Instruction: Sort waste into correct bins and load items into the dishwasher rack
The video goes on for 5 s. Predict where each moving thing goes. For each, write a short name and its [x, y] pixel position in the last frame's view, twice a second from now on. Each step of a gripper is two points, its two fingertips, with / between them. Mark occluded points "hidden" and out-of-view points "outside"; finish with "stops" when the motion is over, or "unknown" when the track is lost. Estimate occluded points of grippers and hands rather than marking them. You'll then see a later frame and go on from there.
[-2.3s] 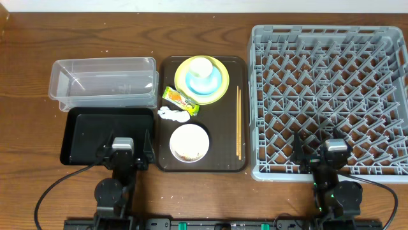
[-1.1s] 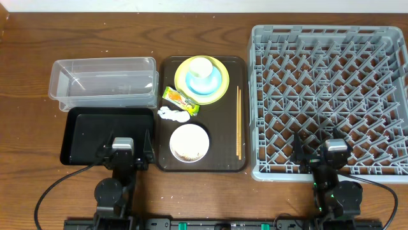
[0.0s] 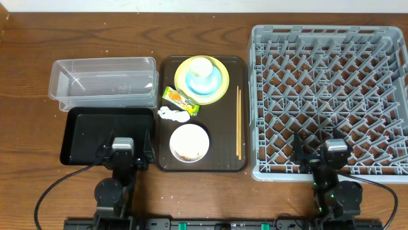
robot's left gripper: [113, 131]/[145, 130] [113, 131]/[145, 130] [113, 131]/[145, 130] [113, 131]/[145, 129] [128, 131]/[157, 133] [132, 120]/[163, 118] [158, 119]/[165, 118] [157, 120]/[162, 119] [160, 114]/[176, 109] [165, 116]/[182, 112] [169, 114]/[185, 110]

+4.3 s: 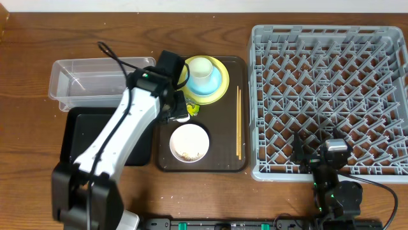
crumpled white napkin: [174, 114] [174, 115] [174, 115] [174, 116] [173, 113] hidden hidden hidden hidden hidden [117, 83]
robot's left gripper: [162, 116]/[179, 112] [168, 114]/[184, 109] [169, 116]/[185, 111] [171, 119]/[183, 116] [174, 119]/[176, 118] [157, 87]/[158, 87] [122, 79]/[124, 77] [119, 86]/[131, 76] [125, 85]/[142, 72] [149, 97]/[158, 90] [173, 98]/[182, 93]

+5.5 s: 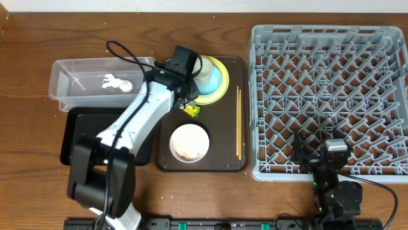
yellow-green snack wrapper: [181, 103] [181, 103] [181, 103] [181, 105] [178, 108] [176, 112] [177, 110] hidden hidden hidden [135, 79]
robot's left gripper: [178, 98]/[187, 93] [180, 99]/[188, 94] [180, 103]/[188, 98] [178, 102]/[185, 98] [176, 110]/[183, 106] [176, 111]/[182, 108] [178, 109]/[179, 109] [154, 76]/[155, 75] [118, 67]/[118, 66] [119, 77]/[125, 69] [134, 80]/[140, 73]

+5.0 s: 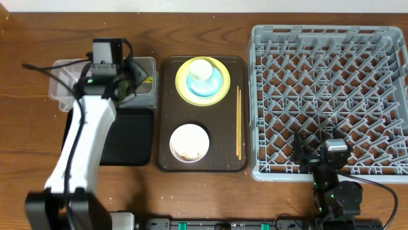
robot's left gripper: [134, 80]/[140, 73] [173, 121]/[176, 119] [200, 132]/[207, 132] [209, 137]/[218, 138] [205, 139]/[213, 140] [203, 141]/[211, 143] [202, 141]/[210, 142] [203, 142]/[209, 143] [203, 144]/[209, 145] stops

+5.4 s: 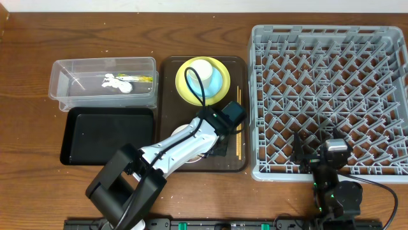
white bowl: [188, 143] [187, 143] [181, 141] [180, 138] [180, 140] [180, 140] [180, 140] [176, 140] [159, 131] [129, 124] [115, 119]
rice food scraps: [188, 146] [187, 145] [181, 143] [180, 141] [180, 142] [180, 142] [180, 143] [176, 142] [158, 134] [126, 129] [112, 128]
robot's left gripper: [206, 146]/[206, 146] [204, 146]/[205, 146] [197, 141]/[198, 142] [197, 142]/[198, 142] [196, 142]/[200, 143] [197, 142]/[199, 142] [197, 143]/[198, 143] [196, 142]/[197, 142] [176, 126]/[177, 126] [136, 113]/[136, 112] [117, 111]/[118, 110]

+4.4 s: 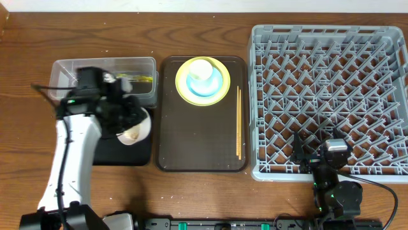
white bowl: [132, 125] [118, 120] [112, 117] [110, 116] [112, 116] [108, 114] [107, 112] [112, 118] [136, 121] [168, 127] [173, 128]
rice food scraps: [129, 129] [115, 129] [107, 132] [107, 135] [110, 136] stops
robot's left gripper: [143, 116]/[143, 115] [121, 110]/[121, 110] [110, 109]/[110, 109] [107, 109]/[106, 108] [108, 110]/[108, 110] [102, 105]/[102, 104] [103, 106]/[103, 106] [108, 111]/[108, 110] [144, 111]/[144, 111] [189, 120]/[189, 120] [193, 123]/[193, 123]

